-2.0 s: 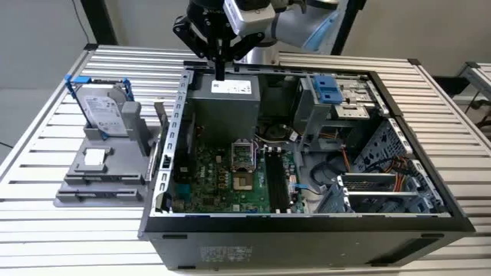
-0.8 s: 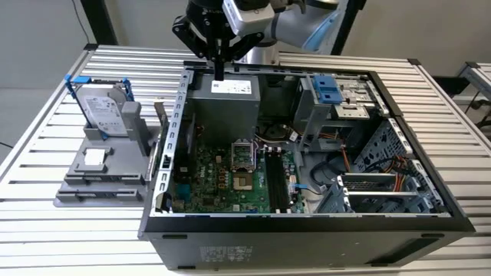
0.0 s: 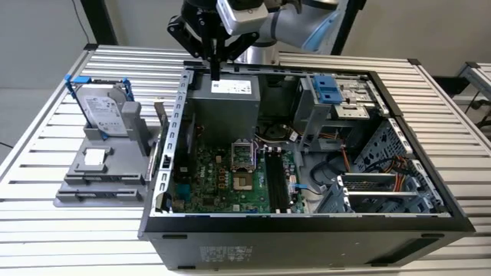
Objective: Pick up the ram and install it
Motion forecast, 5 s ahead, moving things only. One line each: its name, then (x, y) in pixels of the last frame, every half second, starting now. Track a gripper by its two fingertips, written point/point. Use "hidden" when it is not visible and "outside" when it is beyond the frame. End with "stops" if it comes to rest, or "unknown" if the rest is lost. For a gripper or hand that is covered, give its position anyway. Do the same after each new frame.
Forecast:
gripper: (216, 77)/(216, 77) (211, 77)/(211, 77) (206, 77)/(206, 77) (201, 77)/(201, 77) (196, 76)/(196, 76) (191, 76)/(191, 76) (187, 76)/(187, 76) (182, 76)/(182, 76) (178, 76)/(178, 76) (173, 76)/(173, 76) (168, 76)/(168, 76)

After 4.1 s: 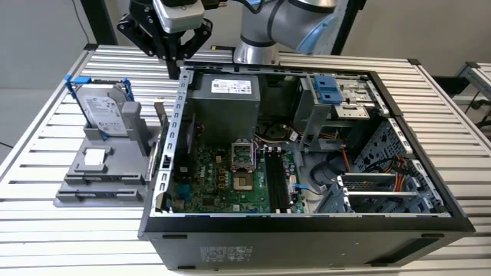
gripper: (177, 76)/(177, 76) (172, 76)/(172, 76) (167, 76)/(167, 76) (162, 75)/(162, 75) (157, 75)/(157, 75) (153, 75)/(153, 75) (148, 75)/(148, 75) (143, 75)/(143, 75) (137, 75)/(137, 75) (131, 74)/(131, 74) (124, 74)/(124, 74)

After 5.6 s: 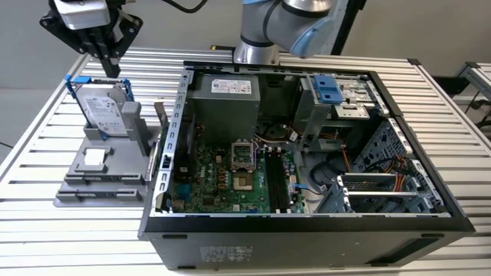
gripper: (116, 74)/(116, 74) (108, 74)/(108, 74) (101, 74)/(101, 74) (93, 73)/(93, 73) (86, 73)/(86, 73) (80, 73)/(80, 73) (75, 73)/(75, 73) (75, 73)/(75, 73) (74, 75)/(74, 75) (71, 79)/(71, 79) (68, 83)/(68, 83)

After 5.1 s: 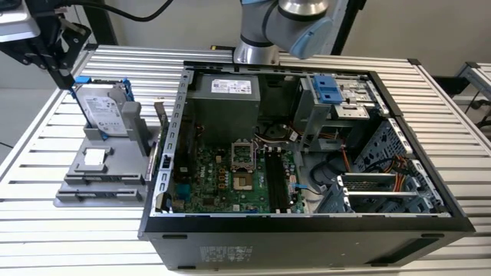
gripper: (68, 84)/(68, 84) (65, 89)/(65, 89) (62, 93)/(62, 93) (61, 95)/(61, 95) (60, 97)/(60, 97) (58, 100)/(58, 100) (55, 104)/(55, 104) (52, 110)/(52, 110) (50, 113)/(50, 113) stops

